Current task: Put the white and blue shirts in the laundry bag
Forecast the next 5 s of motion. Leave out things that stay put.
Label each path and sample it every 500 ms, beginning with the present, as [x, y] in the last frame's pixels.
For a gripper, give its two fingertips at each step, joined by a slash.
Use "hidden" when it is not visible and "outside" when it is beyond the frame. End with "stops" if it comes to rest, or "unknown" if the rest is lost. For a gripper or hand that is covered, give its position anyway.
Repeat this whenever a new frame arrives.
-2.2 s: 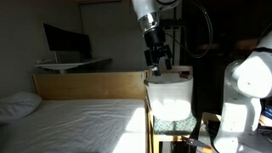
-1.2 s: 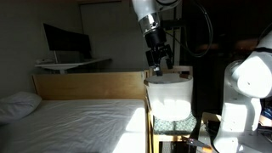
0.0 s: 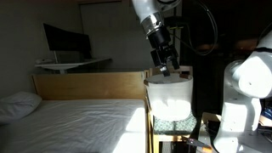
gripper: [177, 69]/[168, 76] [180, 55]/[167, 63] [179, 18]/[163, 25] [182, 6]/[166, 12] [182, 6]/[166, 12] [182, 6]/[166, 12] [179, 10]/[163, 17] [156, 37]/[143, 46] [146, 49]/[133, 59] stops

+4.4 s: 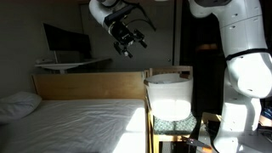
gripper: [146, 47]/[133, 57] [146, 48]/[133, 58] [136, 58]/[123, 69] [132, 61]/[118, 71] [110, 83]/[92, 89] [105, 103]/[88, 111] [103, 104]/[87, 111] [87, 133]/[65, 141] [96, 147]/outside [106, 130]/[92, 135] outside

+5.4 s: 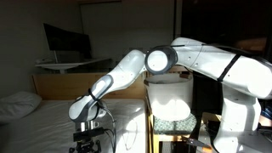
white printed shirt: hidden hidden hidden hidden hidden hidden [54, 149] [48, 143] [40, 132] [41, 116] [43, 101]
gripper: outside outside outside outside outside outside outside [58, 142]/[50, 144] [53, 115]/[46, 115] [63, 87]/[57, 86] [54, 74]/[48, 72]

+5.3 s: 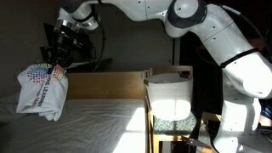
white printed shirt: [44, 91] [67, 79] [91, 68] [112, 58] [123, 53] [126, 55] [139, 63] [152, 68] [159, 70] [164, 79] [165, 81]
gripper: [58, 76]/[51, 74] [81, 74]/[76, 73] [101, 63]/[97, 62] [117, 50]/[114, 49] [129, 44]/[127, 43] [130, 47]/[127, 46] [143, 55]/[141, 54] [157, 61]/[154, 61] [164, 61]/[161, 61] [167, 62]/[160, 61] [168, 61]/[158, 60]

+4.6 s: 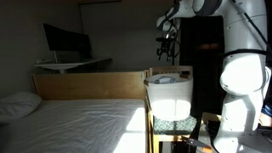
gripper: [167, 62]/[160, 61] [168, 61]/[158, 60] [167, 61]/[157, 60] [167, 61]/[157, 60] [166, 63]/[156, 63] [158, 64]/[149, 63] [151, 65]/[142, 63] [150, 72]/[143, 70] [151, 73]/[144, 71] [143, 75]/[137, 75] [128, 81]/[122, 83]

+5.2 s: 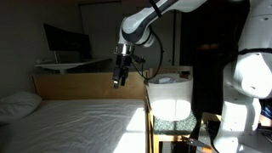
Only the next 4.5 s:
gripper: [123, 86]/[117, 88] [118, 97]/[112, 102] [118, 97]/[112, 101] [115, 110]/[108, 118] [106, 122]/[98, 134] [106, 141]/outside [103, 150]/outside [103, 151]/outside [97, 151]/outside [98, 146]/outside

